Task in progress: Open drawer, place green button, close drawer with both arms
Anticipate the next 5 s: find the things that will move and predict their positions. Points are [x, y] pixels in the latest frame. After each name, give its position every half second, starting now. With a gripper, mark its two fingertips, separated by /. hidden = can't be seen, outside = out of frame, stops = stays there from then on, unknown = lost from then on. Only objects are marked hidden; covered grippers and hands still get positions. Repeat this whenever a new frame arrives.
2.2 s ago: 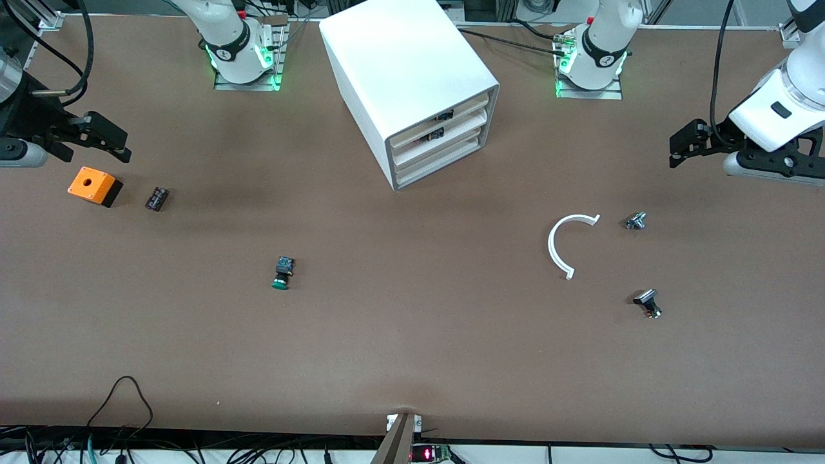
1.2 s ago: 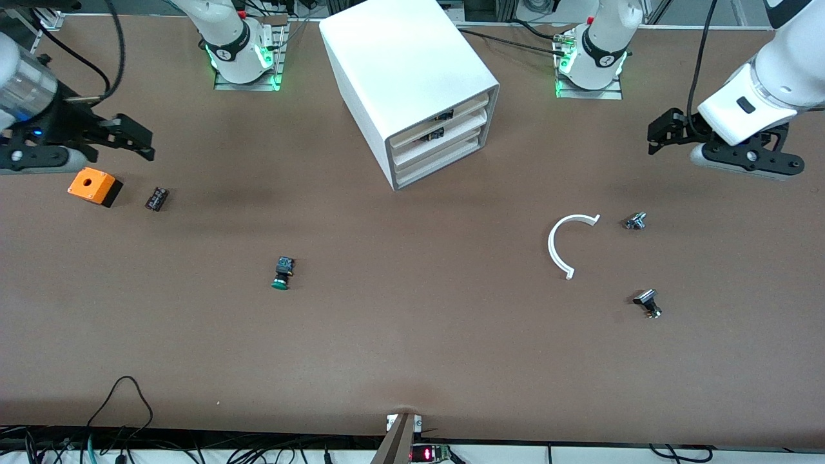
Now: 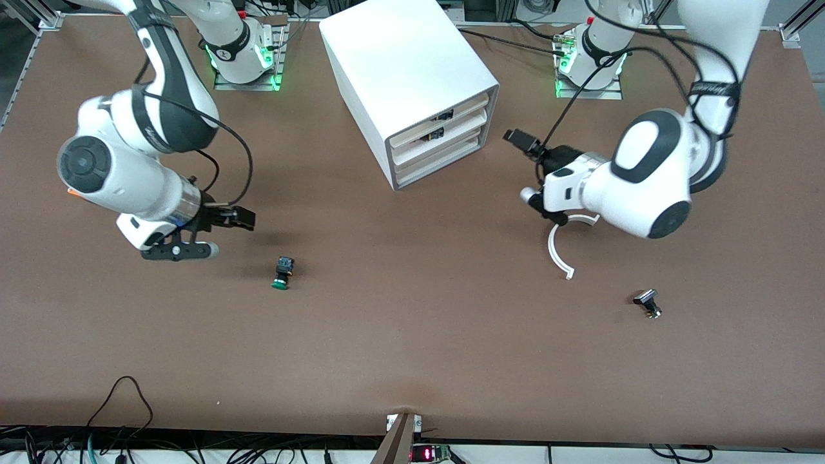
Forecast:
green push button: [284, 272] [284, 272] [284, 272] [284, 272] [284, 272] [281, 269] [279, 266] [291, 258] [352, 229] [413, 200] [444, 189]
white drawer: [421, 128] [421, 128] [421, 128] [421, 128] [421, 128] [431, 142] [440, 156] [447, 168] stops
robot's left gripper: [504, 136]/[528, 155] [482, 143]/[494, 166] [484, 138]/[491, 160] [469, 142]/[474, 160] [451, 140]/[453, 153] [445, 143]/[445, 145] [461, 173]/[461, 175] [471, 188]/[473, 193] [510, 201]/[519, 219] [549, 205]/[573, 215] [577, 218]/[611, 222]
robot's right gripper: [211, 228]/[250, 227] [243, 254]/[279, 252] [264, 262]/[296, 260] [265, 265]/[295, 263] [276, 268]/[289, 267] [272, 267]/[286, 266] [255, 263]/[271, 266] [290, 243]/[305, 250] [361, 210]/[375, 221] [419, 185]/[430, 197] [451, 180]/[459, 193]

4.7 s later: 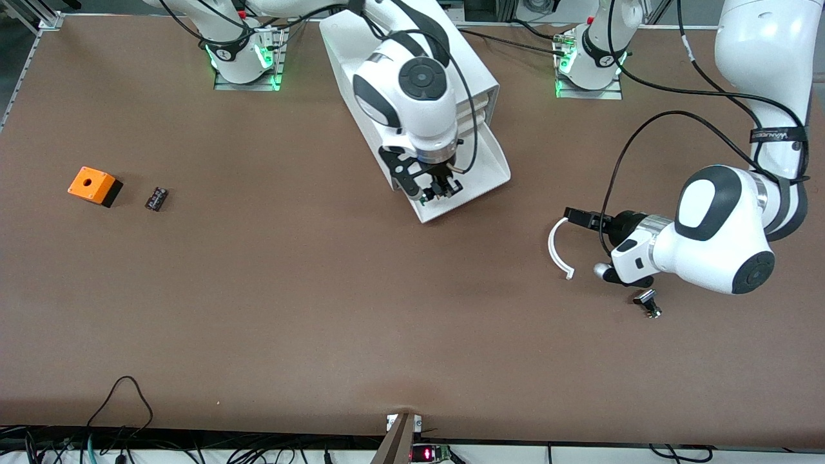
green push button: [438, 188] [449, 190] [453, 193] [454, 193] [454, 193] [447, 185] [430, 157] [427, 150] stops
white drawer: [449, 170] [449, 170] [449, 170] [449, 170] [449, 170] [443, 160] [425, 134] [421, 128] stops
robot's left gripper: [567, 212]/[598, 219] [579, 225]/[613, 229] [569, 232]/[604, 230] [500, 234]/[533, 225] [468, 217]/[497, 204] [452, 203]/[480, 188] [433, 174]/[463, 162] [427, 164]/[457, 153] [435, 173]/[466, 160] [499, 196]/[538, 186] [592, 203]/[639, 206]
robot's right gripper: [437, 181]/[446, 194] [456, 181]/[463, 193] [449, 179]/[464, 205] [394, 204]/[420, 233] [272, 231]/[307, 255] [167, 241]/[211, 251] [110, 209]/[157, 213] [102, 171]/[148, 173] [100, 173]/[147, 175] stops

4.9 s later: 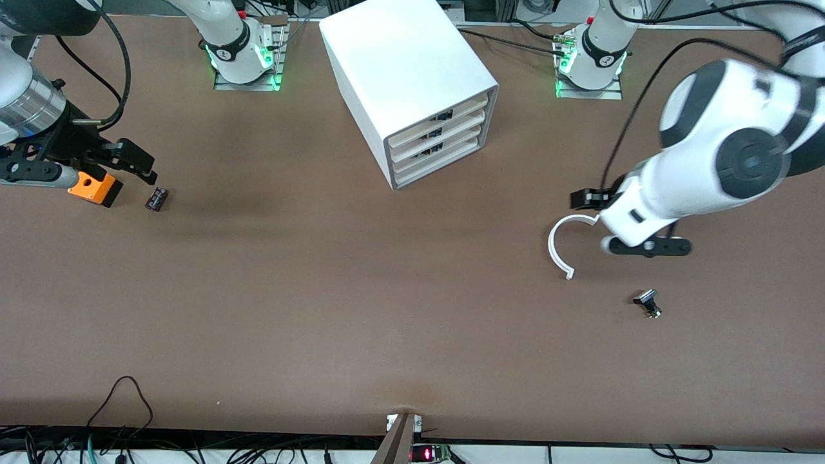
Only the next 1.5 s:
robot's left gripper: [576, 205]/[621, 205] [680, 189]/[735, 192] [668, 168]/[721, 172] [667, 168]/[720, 171]
robot's right gripper: [105, 177]/[152, 180] [102, 176]/[149, 179] [96, 168]/[145, 172] [85, 165]/[135, 169]

